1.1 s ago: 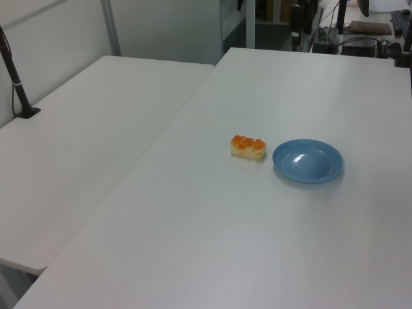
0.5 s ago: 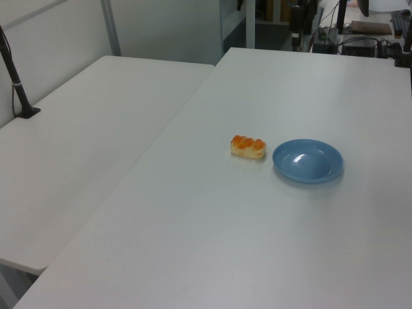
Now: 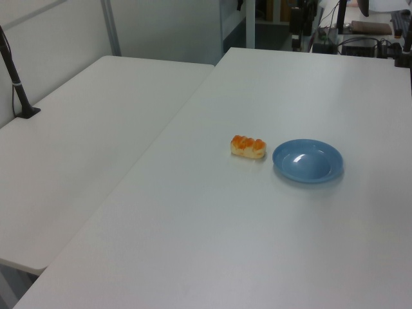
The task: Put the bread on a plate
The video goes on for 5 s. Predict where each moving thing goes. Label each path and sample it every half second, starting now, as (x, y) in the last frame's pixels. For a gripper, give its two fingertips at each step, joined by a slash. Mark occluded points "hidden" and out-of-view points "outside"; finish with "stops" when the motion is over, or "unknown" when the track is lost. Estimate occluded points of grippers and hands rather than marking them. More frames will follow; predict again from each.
bread roll: (248, 147) (248, 147) (248, 147) (248, 147) (248, 147) (248, 147) (248, 147) (249, 146) (262, 132) (287, 121) (303, 134)
gripper: (306, 36)/(296, 47) (303, 40)/(292, 52) (287, 51)/(277, 62) (276, 68)/(265, 80) (257, 104)/(247, 118) (250, 132)/(240, 146) (250, 139)/(242, 151) (248, 142)/(241, 151) (262, 127)/(256, 135) (286, 116)/(281, 124) (311, 131)/(308, 140)

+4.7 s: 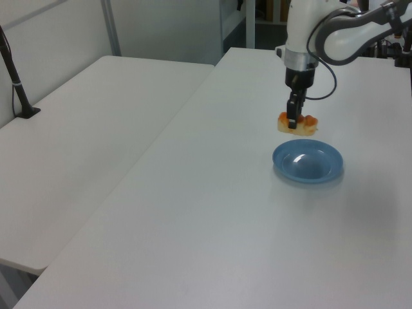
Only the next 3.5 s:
bread roll: (297, 124) (308, 145) (304, 156) (302, 160) stops
gripper: (297, 119)/(293, 128) (310, 139)/(306, 148) (303, 156)/(299, 166) (301, 149)/(294, 164) (300, 113)/(290, 128) (299, 76)/(287, 89) (303, 45)/(292, 57) (304, 35)/(295, 47)

